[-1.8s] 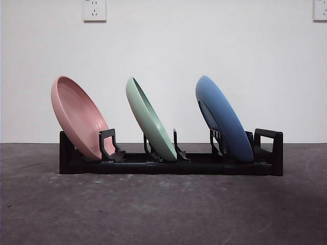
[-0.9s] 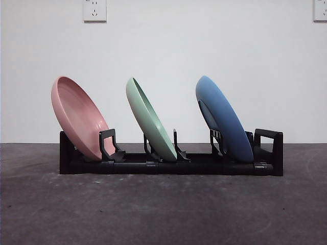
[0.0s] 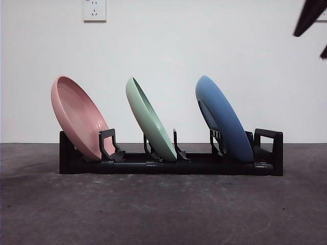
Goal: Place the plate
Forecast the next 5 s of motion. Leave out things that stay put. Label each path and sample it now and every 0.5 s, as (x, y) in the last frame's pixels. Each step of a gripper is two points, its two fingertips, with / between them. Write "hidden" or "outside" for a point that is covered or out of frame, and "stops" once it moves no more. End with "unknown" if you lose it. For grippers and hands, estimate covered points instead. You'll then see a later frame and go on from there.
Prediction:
blue plate: (225, 119) (225, 119) (225, 119) (222, 112) (218, 74) (233, 20) (285, 23) (326, 88) (292, 147) (228, 165) (169, 173)
right gripper: (295, 36)/(321, 58) (236, 44)/(259, 61) (194, 61)/(215, 71) (191, 77)/(204, 79) (196, 72)/(201, 71) outside outside outside (251, 146)/(259, 139) (189, 161)/(195, 154) (127, 179)/(135, 170)

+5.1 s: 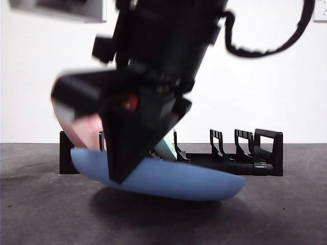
blue plate: (157, 174) (155, 193) (154, 200) stops
pink plate: (82, 118) (82, 118) (82, 118) (82, 118) (82, 118) (82, 118) (82, 118) (79, 96) (62, 67) (50, 39) (41, 66)
left gripper: outside outside outside outside (41, 42)/(64, 33) (50, 67)/(72, 64) (56, 81)/(70, 82) (53, 63)/(60, 65) (32, 34)/(38, 37) outside outside
right gripper: (116, 182)/(124, 174) (116, 219)/(132, 200) (96, 149)/(122, 132) (211, 66)/(230, 57) (262, 43)/(280, 38) (268, 42)/(286, 37) (271, 44)/(288, 39) (272, 45)/(289, 40) stops

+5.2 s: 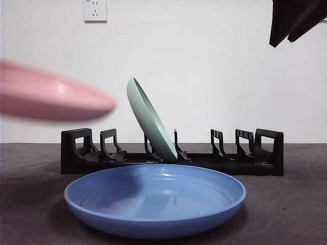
pink plate: (37, 89) (86, 140) (146, 172) (152, 186) stops
green plate: (151, 120) (151, 120) (151, 120) (151, 120) (151, 120) (151, 120) (151, 120) (151, 120) (151, 120) (149, 107) (146, 77)
left gripper: outside outside (66, 163)/(76, 161) (68, 180)/(81, 178) (59, 174)/(84, 166) (32, 111)/(66, 99) outside outside outside outside outside
right gripper: (273, 47)/(291, 42) (273, 47)/(291, 42) (273, 47)/(291, 42) (274, 47)/(291, 42) (274, 47)/(292, 43) (265, 45)/(283, 44) (209, 34)/(228, 44) (140, 36)/(161, 52) (121, 61)/(144, 75) (117, 63)/(136, 72) (120, 39)/(128, 41)

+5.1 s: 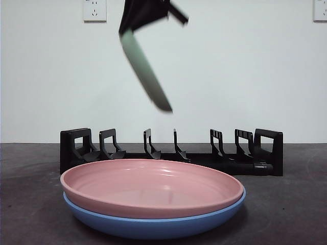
green plate: (145, 70) (133, 11) (158, 1) (202, 9) (240, 46) (216, 85) (175, 126) (155, 159) (147, 171) (152, 178) (154, 181)
right gripper: (121, 35)/(127, 34) outside outside outside outside (194, 69)/(200, 63) (149, 122)/(155, 115) (127, 166)/(133, 158) (122, 185)/(129, 176) (133, 199)/(144, 183) (110, 146)/(132, 129)

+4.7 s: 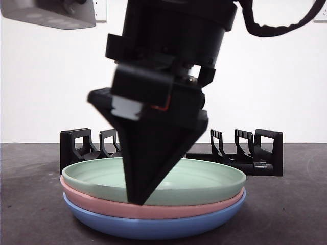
left gripper: outside outside outside (15, 17)/(42, 10) (28, 22)/(32, 22) outside outside outside outside outside outside
right gripper: (135, 204)/(149, 185) (101, 121)/(126, 105) (188, 38)/(207, 31) (268, 46)/(287, 40) (277, 41)/(279, 41) (277, 41)/(279, 41) (278, 39)/(280, 39) (280, 36)/(282, 36) outside outside outside

